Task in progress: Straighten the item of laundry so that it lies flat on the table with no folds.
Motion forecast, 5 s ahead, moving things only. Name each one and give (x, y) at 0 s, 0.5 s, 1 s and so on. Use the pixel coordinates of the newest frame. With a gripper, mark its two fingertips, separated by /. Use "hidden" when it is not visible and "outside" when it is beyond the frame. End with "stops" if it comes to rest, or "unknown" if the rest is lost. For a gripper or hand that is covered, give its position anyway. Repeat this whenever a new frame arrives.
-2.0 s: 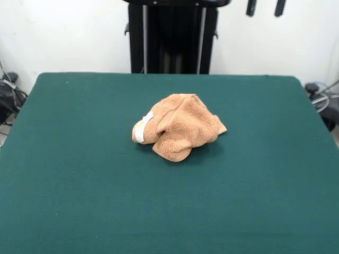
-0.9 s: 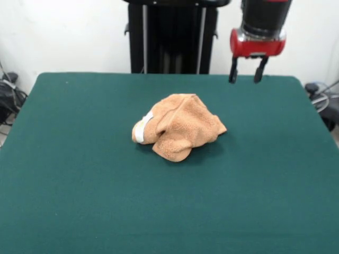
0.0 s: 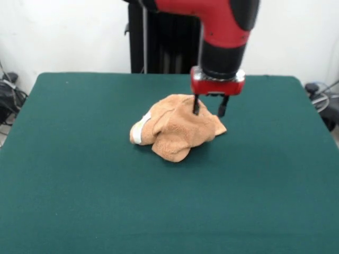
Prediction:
orange towel: (177, 126) (162, 131) (160, 132) (160, 133) (160, 133) (164, 138) (178, 142) (176, 128) (160, 99) (153, 73) (152, 57)
gripper: (221, 115)/(203, 115) (183, 131)/(165, 130) (179, 134)/(160, 135) (174, 141)/(166, 141) (171, 141)/(169, 141) (178, 138)/(177, 138) (204, 126)/(202, 126) (188, 90)/(186, 90) (165, 58)/(163, 58) (158, 30)/(156, 30) (157, 8)/(155, 8)

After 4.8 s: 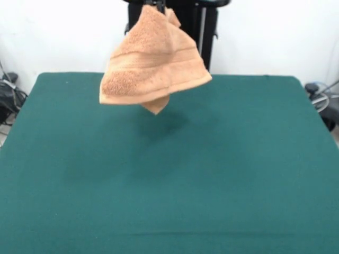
orange towel: (153, 62) (150, 48) (138, 53) (131, 65) (137, 88) (160, 106) (186, 112) (194, 115) stops
gripper: (159, 18)/(157, 18) (156, 2)/(154, 2) (148, 8)/(146, 7) (142, 26)/(140, 25) (150, 61)/(148, 61) (188, 96)/(186, 96) (222, 108)/(218, 108) (241, 110)/(224, 111) (245, 111)/(228, 111) (239, 117)/(221, 117) (221, 135)/(202, 134)

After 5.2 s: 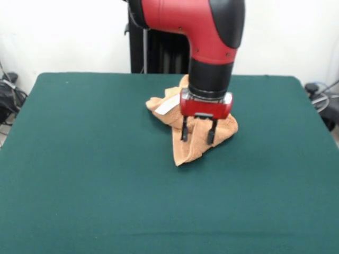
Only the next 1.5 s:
gripper: (211, 142)/(192, 141) (192, 155)/(173, 152) (188, 162)/(169, 159) (188, 163)/(171, 161)

